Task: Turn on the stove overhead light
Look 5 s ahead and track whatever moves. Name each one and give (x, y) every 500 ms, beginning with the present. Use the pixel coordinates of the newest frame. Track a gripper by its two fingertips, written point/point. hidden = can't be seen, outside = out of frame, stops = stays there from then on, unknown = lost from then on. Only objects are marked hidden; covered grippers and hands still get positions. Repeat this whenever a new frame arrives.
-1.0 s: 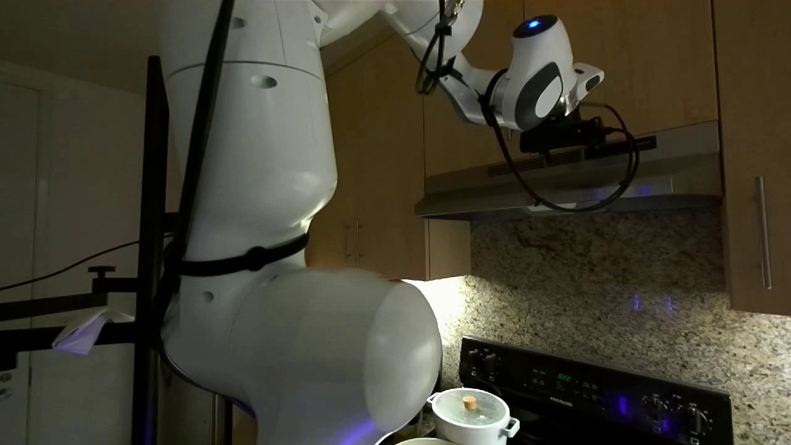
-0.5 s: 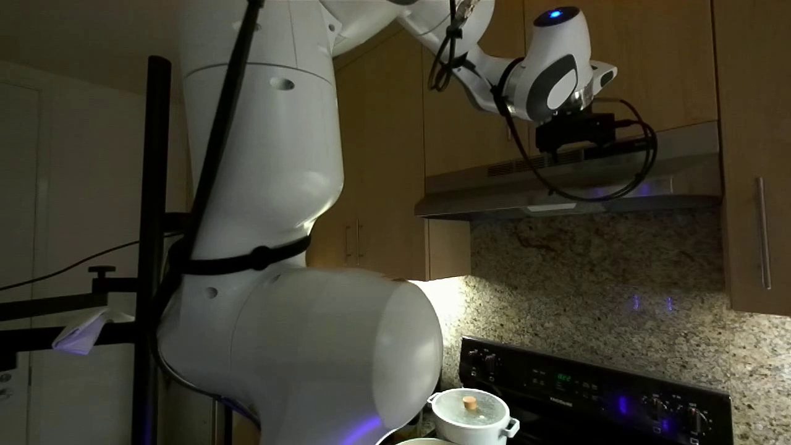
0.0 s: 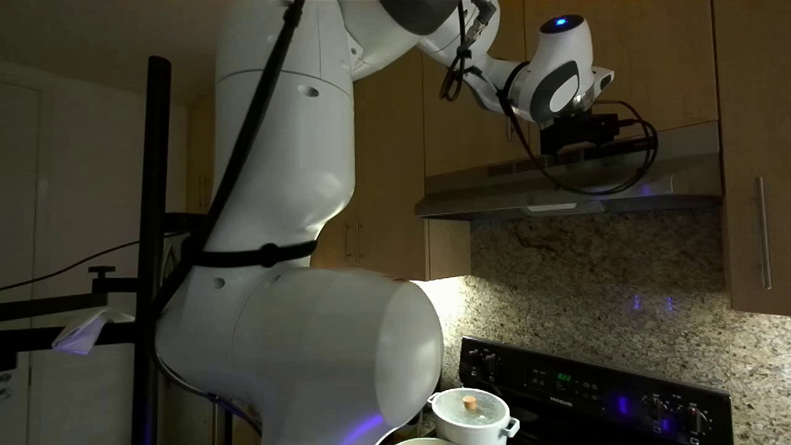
gripper: (597, 154)/(558, 161) (613, 146)/(573, 155) (627, 140)/(585, 150) (621, 147)/(580, 156) (619, 150)/(577, 158) (604, 156)/(565, 162) (604, 156)/(565, 162) (591, 140)/(553, 150) (584, 131)/(545, 144) (576, 134)/(536, 148) (565, 157)/(521, 168)

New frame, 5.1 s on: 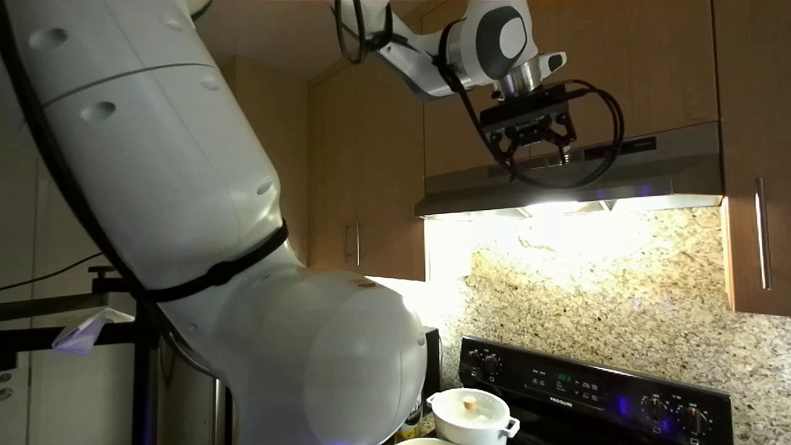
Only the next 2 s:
gripper: (562, 163)/(518, 173) (569, 212)/(519, 217) (591, 267)/(537, 265) (569, 321)/(516, 306) (572, 358)/(517, 334)

